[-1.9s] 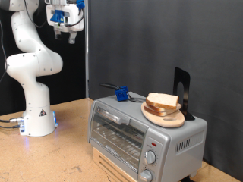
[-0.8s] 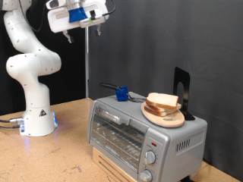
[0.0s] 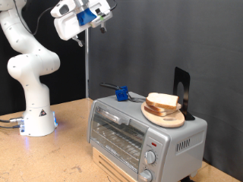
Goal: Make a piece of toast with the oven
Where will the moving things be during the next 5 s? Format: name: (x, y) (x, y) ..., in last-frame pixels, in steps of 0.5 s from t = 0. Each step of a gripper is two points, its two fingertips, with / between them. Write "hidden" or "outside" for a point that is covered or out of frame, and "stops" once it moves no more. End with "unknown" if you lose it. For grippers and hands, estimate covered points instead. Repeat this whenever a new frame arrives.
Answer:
glass toaster oven door: (116, 136) (116, 136) (116, 136) (116, 136) (116, 136) (116, 136) (116, 136) (116, 136) (115, 137) (113, 139) (107, 143)
gripper: (85, 44)/(101, 34) (90, 46)/(103, 34) (94, 62)/(109, 51) (88, 80)/(103, 70) (76, 90)/(93, 79) (79, 91)/(95, 80) (80, 103)/(95, 93) (83, 114)/(99, 104) (82, 119)/(99, 109) (78, 120)/(95, 111) (63, 127)/(81, 119)

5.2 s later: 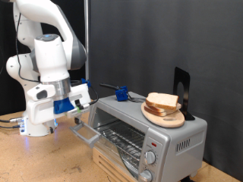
glass toaster oven door: (104, 146) (97, 155) (92, 165) (91, 167) (90, 169) stops
gripper: (56, 131)/(75, 124) (42, 145)/(63, 138) (33, 162)/(55, 157) (43, 174)/(64, 169) (54, 164)/(73, 155) (48, 146)/(67, 135) (37, 143)/(56, 131) (18, 133)/(38, 119) (32, 125)/(50, 109) (51, 110)/(64, 97) (65, 102)/(75, 89)

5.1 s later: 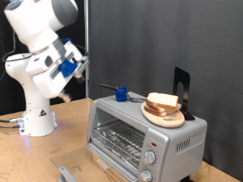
gripper: (71, 98)/(80, 84) (85, 72)/(90, 61) (88, 52)/(91, 44) (98, 51)/(99, 45) (110, 50)/(111, 45) (111, 57)/(112, 52) (111, 66)/(113, 61) (109, 73)/(113, 67) (113, 81)/(117, 75) (116, 88)/(119, 82) (117, 92)/(121, 86)

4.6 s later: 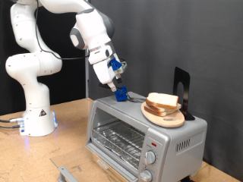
spatula with blue grip block: (123, 94) (123, 94) (123, 94) (123, 94) (123, 93) (124, 93) (124, 84) (123, 74) (118, 72) (107, 75) (101, 81)
gripper: (116, 89)/(120, 83) (117, 93)/(121, 87) (119, 96)/(122, 90) (121, 97)/(124, 91) (122, 96)/(124, 92) (122, 96)/(123, 93) (122, 87)/(123, 84) (121, 78)/(121, 75) (115, 75)/(117, 72) (101, 78)/(103, 75) (94, 85)/(97, 82)

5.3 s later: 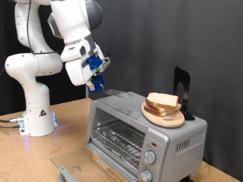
spatula with blue grip block: (101, 84) (105, 86) (110, 86) (113, 87) (115, 87) (118, 88) (120, 88) (123, 90) (125, 91) (127, 91) (129, 92)
slice of white bread: (162, 101) (162, 101) (162, 101) (163, 101) (165, 101) (166, 101) (167, 102) stops
gripper: (95, 88)/(98, 84) (100, 89)/(103, 86) (105, 90)/(107, 87) (109, 92)/(111, 89) (111, 93)/(114, 89) (114, 92)/(116, 88) (115, 91)/(118, 88) (119, 93)/(121, 90) (121, 95)/(124, 92) (125, 94)/(127, 91) (123, 96)/(126, 93)

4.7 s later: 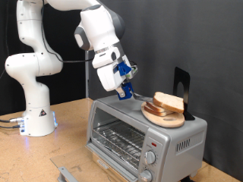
spatula with blue grip block: (128, 91) (130, 93) (134, 93) (139, 93) (143, 90) (139, 87) (129, 84) (118, 84) (102, 87) (86, 90) (71, 96)
slice of white bread: (169, 102) (168, 103) (168, 103) (169, 102) (169, 97) (165, 91) (155, 89) (144, 87) (128, 90) (113, 92) (98, 98)
gripper: (125, 95)/(127, 92) (124, 96)/(127, 94) (130, 96)/(133, 93) (136, 96)/(138, 93) (141, 93)/(143, 91) (135, 90)/(137, 87) (130, 88)/(131, 85) (113, 88)/(114, 85) (84, 91)/(86, 87) (74, 92)/(76, 88) (67, 101)/(68, 98)

